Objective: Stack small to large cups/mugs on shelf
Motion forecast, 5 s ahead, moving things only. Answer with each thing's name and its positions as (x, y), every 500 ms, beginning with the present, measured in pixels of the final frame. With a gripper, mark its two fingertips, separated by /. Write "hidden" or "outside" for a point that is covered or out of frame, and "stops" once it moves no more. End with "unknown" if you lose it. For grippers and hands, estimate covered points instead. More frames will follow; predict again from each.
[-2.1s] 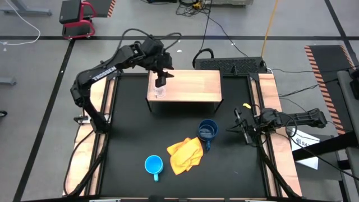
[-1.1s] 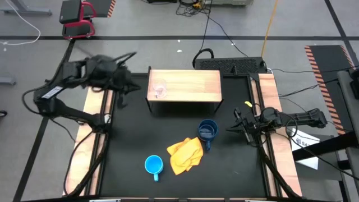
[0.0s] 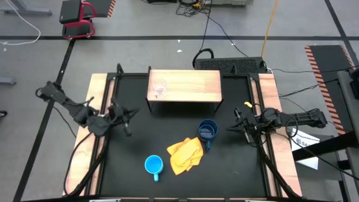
left gripper: (139, 109)/(139, 111) (130, 109)/(130, 111) (123, 102)/(123, 104) (117, 92)/(118, 94) (122, 93)/(122, 95) (136, 103)/(136, 105) (139, 109)/(139, 111) (140, 116)/(140, 117) (140, 122)/(140, 123) (143, 124)/(143, 126) (147, 128)/(147, 129)

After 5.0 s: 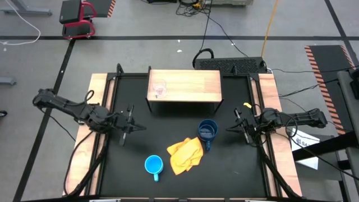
left gripper: (147, 128)/(146, 129) (150, 134)/(150, 135) (151, 138)/(150, 139) (151, 143)/(149, 144) (150, 149)/(148, 150) (150, 154)/(149, 155) (152, 157)/(150, 159) (155, 156)/(150, 160) (157, 155)/(151, 161) stops

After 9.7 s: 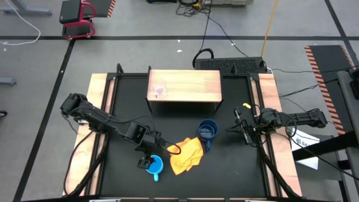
light blue mug: (154, 166) (154, 166) (154, 166) (154, 166) (154, 167) (154, 167) (154, 166) (155, 160) (151, 148) (145, 137) (139, 128)
left gripper: (157, 154)/(154, 162) (157, 154)/(154, 162) (157, 155)/(153, 162) (157, 156)/(153, 163) (156, 157)/(153, 163) (155, 157)/(153, 161) (155, 156)/(153, 159) (156, 150)/(154, 153) (152, 138)/(150, 141) (144, 126)/(143, 129) (136, 116)/(135, 119)

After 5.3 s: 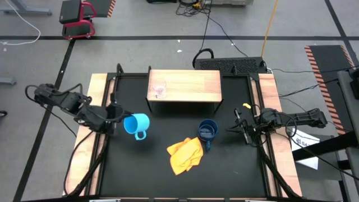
light blue mug: (137, 125) (141, 125) (144, 123) (144, 116) (149, 117) (163, 105) (169, 85) (178, 75) (178, 70) (179, 72) (178, 77)
left gripper: (133, 113)/(132, 116) (134, 113)/(134, 116) (135, 112)/(135, 115) (134, 107)/(135, 109) (139, 107)/(139, 109) (152, 95)/(152, 98) (162, 74)/(161, 76) (172, 62)/(171, 65) (176, 58)/(174, 61) (178, 60)/(176, 62) (178, 65)/(176, 68)

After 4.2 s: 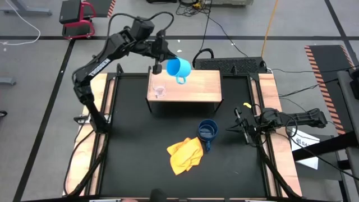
light blue mug: (179, 68) (179, 74) (178, 79) (178, 84) (176, 87) (174, 89) (177, 90) (177, 90) (179, 90) (179, 88) (180, 87)
left gripper: (177, 56)/(176, 59) (178, 62)/(176, 65) (179, 68)/(177, 70) (179, 74)/(177, 76) (179, 77)/(176, 79) (176, 78)/(174, 81) (179, 80)/(177, 82) (180, 80)/(178, 82) (182, 80)/(179, 82) (183, 78)/(179, 81) (183, 76)/(179, 79)

